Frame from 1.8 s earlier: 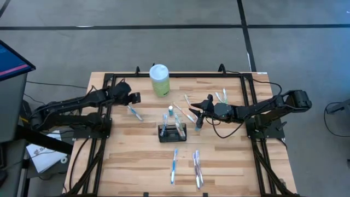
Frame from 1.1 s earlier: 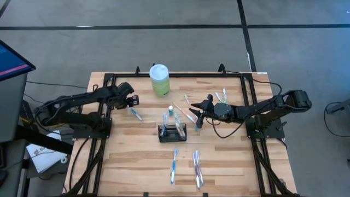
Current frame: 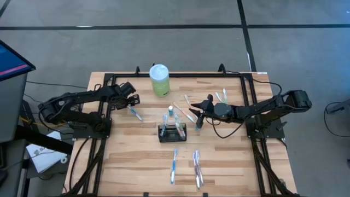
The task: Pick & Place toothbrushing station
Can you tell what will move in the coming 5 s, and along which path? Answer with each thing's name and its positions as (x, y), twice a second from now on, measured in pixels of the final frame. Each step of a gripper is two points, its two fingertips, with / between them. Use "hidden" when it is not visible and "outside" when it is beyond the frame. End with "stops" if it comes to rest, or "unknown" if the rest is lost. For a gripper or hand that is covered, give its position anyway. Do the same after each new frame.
blue and white toothbrush: (134, 112) (134, 112) (133, 112) (131, 112) (133, 109) (142, 106) (152, 109) (157, 115) (161, 119) stops
robot's left gripper: (126, 106)/(132, 104) (125, 108)/(131, 106) (126, 108)/(131, 107) (128, 106)/(129, 106) (132, 102)/(133, 102) (144, 98)/(144, 98) (153, 104)/(153, 104) (160, 110)/(160, 110) (164, 115)/(164, 115) (164, 116)/(164, 117) (164, 114)/(164, 114)
robot's right gripper: (189, 109)/(191, 105) (189, 109)/(191, 105) (189, 109)/(191, 105) (189, 109)/(191, 105) (189, 109)/(191, 106) (187, 111)/(189, 107) (183, 109)/(183, 105) (177, 109)/(178, 105) (164, 114)/(164, 110) stops

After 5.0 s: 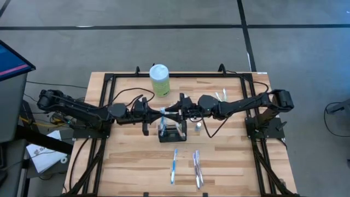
blue and white toothbrush: (162, 119) (165, 119) (166, 120) (167, 120) (174, 115) (179, 111) (181, 116) (181, 122) (180, 124) stops
robot's right gripper: (164, 114)/(164, 110) (164, 114)/(164, 110) (164, 113)/(164, 112) (165, 112)/(165, 112) (171, 107)/(171, 107) (178, 100)/(178, 100) (177, 106)/(177, 105) (178, 112)/(178, 111) (176, 116)/(176, 116) (181, 116)/(181, 116) (182, 117)/(182, 117)

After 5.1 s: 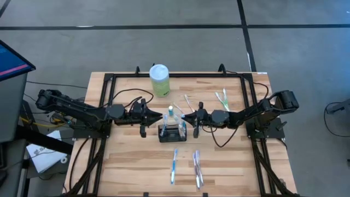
robot's left gripper: (163, 115)/(163, 117) (163, 115)/(163, 117) (163, 115)/(163, 117) (163, 115)/(163, 117) (163, 115)/(163, 117) (163, 115)/(163, 117) (163, 115)/(163, 117) (163, 115)/(163, 117) (163, 115)/(163, 117) (164, 117)/(164, 119) (170, 120)/(170, 125)
robot's right gripper: (182, 118)/(182, 116) (182, 118)/(183, 116) (182, 121)/(183, 115) (189, 121)/(191, 116) (194, 126)/(198, 120) (196, 125)/(201, 119) (196, 126)/(201, 120) (195, 126)/(198, 122) (196, 125)/(197, 123) (197, 121)/(198, 118) (194, 123)/(195, 120)

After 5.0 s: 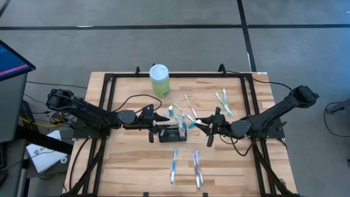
small teal mouthwash bottle: (194, 124) (182, 127) (174, 125) (172, 124) (170, 123) stops
robot's left gripper: (170, 120)/(170, 125) (172, 125)/(172, 131) (171, 123)/(172, 129) (171, 121)/(171, 127) (170, 117)/(171, 123) (170, 117)/(171, 121) (170, 116)/(171, 121) (169, 114)/(171, 118) (170, 116)/(171, 118) (170, 119)/(171, 121) (167, 119)/(168, 121)
robot's right gripper: (194, 123)/(195, 120) (181, 126)/(182, 122) (171, 122)/(172, 119) (169, 121)/(171, 118) (167, 122)/(169, 118) (165, 123)/(167, 120) (164, 124)/(166, 121) (164, 123)/(165, 120) (165, 124)/(166, 120) (165, 124)/(167, 120) (168, 126)/(170, 121)

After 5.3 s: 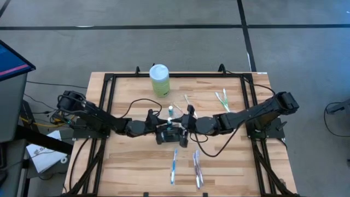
small teal mouthwash bottle: (170, 123) (170, 124) (170, 125) (171, 127) (171, 128) (172, 129) (174, 132) stops
robot's left gripper: (170, 121)/(171, 124) (170, 122)/(171, 124) (170, 122)/(172, 126) (171, 124)/(172, 128) (171, 125)/(172, 128) (171, 125)/(173, 129) (171, 125)/(173, 129) (169, 113)/(171, 118) (169, 102)/(171, 107) (168, 98)/(170, 102) (167, 101)/(168, 105)

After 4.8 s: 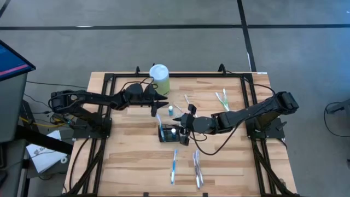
small teal mouthwash bottle: (171, 111) (171, 111) (171, 111) (171, 111) (171, 111) (171, 111) (171, 111) (171, 111) (171, 111) (172, 108) (166, 103)
robot's left gripper: (167, 99)/(168, 103) (168, 103)/(168, 106) (169, 107)/(169, 110) (169, 106)/(169, 109) (170, 104)/(171, 110) (170, 105)/(171, 111) (171, 105)/(172, 110) (171, 105)/(172, 110) (171, 107)/(172, 110) (171, 104)/(172, 106) (165, 99)/(166, 102)

